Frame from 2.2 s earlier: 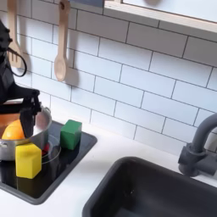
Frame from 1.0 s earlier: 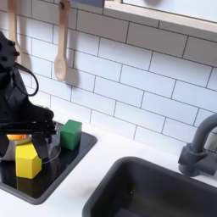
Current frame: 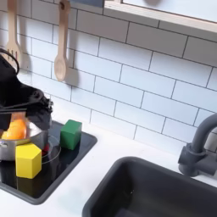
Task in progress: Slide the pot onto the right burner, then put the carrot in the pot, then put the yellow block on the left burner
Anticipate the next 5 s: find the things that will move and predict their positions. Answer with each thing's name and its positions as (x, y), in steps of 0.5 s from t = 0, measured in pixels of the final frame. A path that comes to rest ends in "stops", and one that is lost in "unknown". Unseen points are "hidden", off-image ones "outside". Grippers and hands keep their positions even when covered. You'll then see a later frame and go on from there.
gripper: (24, 120) (30, 133) (31, 141) (26, 135) (22, 141) (21, 146) (22, 149) (22, 148) (18, 144) (18, 147) (19, 149)

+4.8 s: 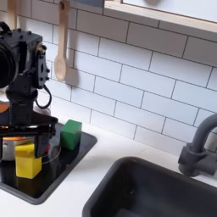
yellow pentagonal block: (28, 161) (26, 163) (23, 164) (20, 166) (20, 164) (23, 157) (24, 143) (15, 133) (0, 131) hidden hidden
steel pot: (19, 131) (19, 131) (19, 131) (19, 131) (19, 131) (19, 131) (19, 131) (19, 131) (19, 131) (18, 131) (16, 134)
gripper: (18, 148) (20, 149) (18, 165) (17, 167) (17, 165) (21, 158) (27, 139) (13, 134) outside outside outside

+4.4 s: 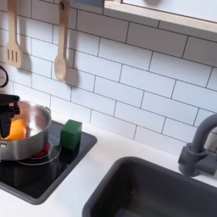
steel pot: (19, 131) (16, 133) (13, 136) (11, 138) (12, 139) (14, 140) stops
orange toy carrot: (14, 133) (11, 133) (8, 134) (5, 134) (8, 136) (12, 138) (15, 139) (16, 139) (16, 140) (17, 141) (18, 141)

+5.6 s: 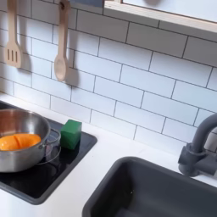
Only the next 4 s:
gripper: outside outside outside outside outside outside outside outside (12, 132)

